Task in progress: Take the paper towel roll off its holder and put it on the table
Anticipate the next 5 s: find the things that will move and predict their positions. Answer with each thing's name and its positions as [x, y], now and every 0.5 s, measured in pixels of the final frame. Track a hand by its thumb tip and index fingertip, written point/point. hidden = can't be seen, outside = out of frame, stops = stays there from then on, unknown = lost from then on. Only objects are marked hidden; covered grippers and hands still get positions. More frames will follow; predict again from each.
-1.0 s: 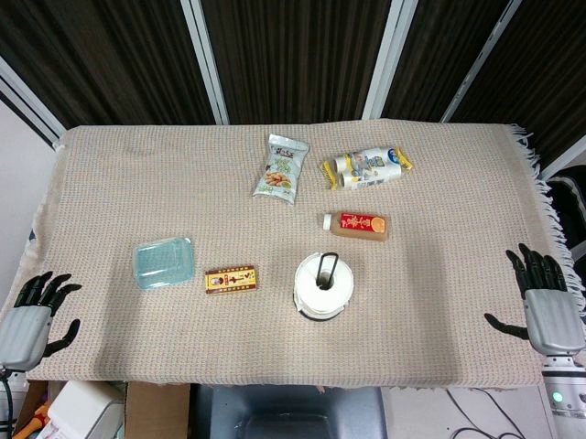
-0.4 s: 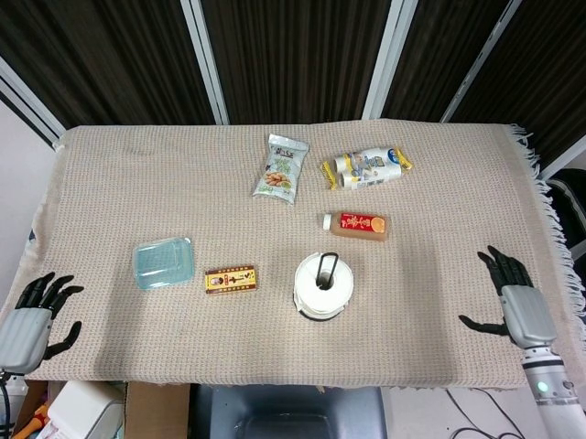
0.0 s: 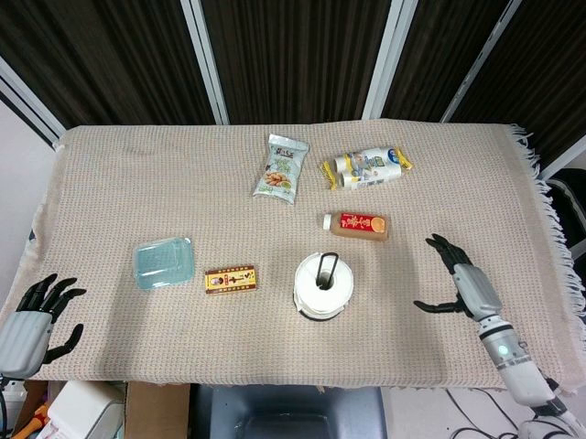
white paper towel roll: [323, 286] [323, 286] [323, 286] [316, 285] [318, 277] [335, 250] [356, 213] [393, 213] [418, 275] [421, 294] [420, 291]
black wire paper towel holder: [320, 288] [320, 288] [320, 288] [316, 287] [315, 281] [320, 275] [321, 269] stops
right robot hand: [414, 303]/[427, 240] [371, 302]/[373, 241] [346, 304]/[344, 243] [330, 309]/[325, 252] [328, 301]/[325, 246] [344, 280]/[344, 218] [363, 252]/[372, 179] [399, 253]/[412, 180] [422, 303]/[429, 244] [423, 313]/[429, 250] [459, 299]/[474, 236]

